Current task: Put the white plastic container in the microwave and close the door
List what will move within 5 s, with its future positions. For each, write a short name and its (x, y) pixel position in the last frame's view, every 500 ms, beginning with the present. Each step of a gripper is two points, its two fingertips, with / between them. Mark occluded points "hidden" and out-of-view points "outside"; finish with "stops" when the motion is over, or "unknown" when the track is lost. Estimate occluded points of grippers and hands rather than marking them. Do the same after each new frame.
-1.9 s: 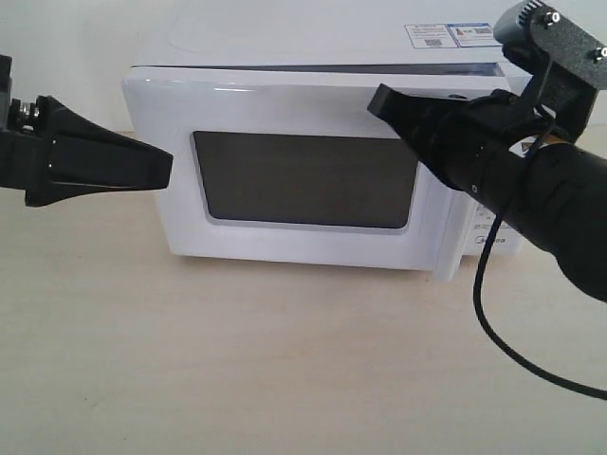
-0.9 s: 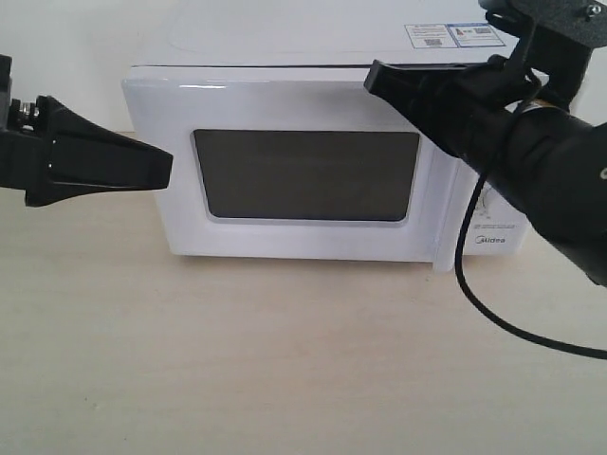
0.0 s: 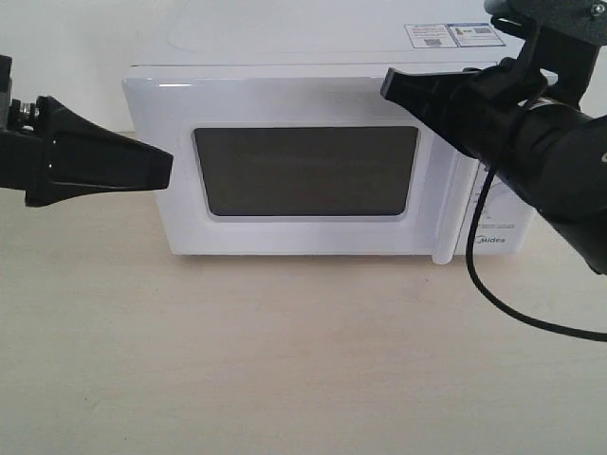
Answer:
robot's left gripper: (170, 169)/(172, 170) (170, 170)/(172, 171) (152, 150)/(153, 151) outside outside outside outside outside outside outside outside
robot's right gripper: (453, 88)/(453, 88) (446, 44)/(447, 44) (429, 8)/(429, 8) outside stops

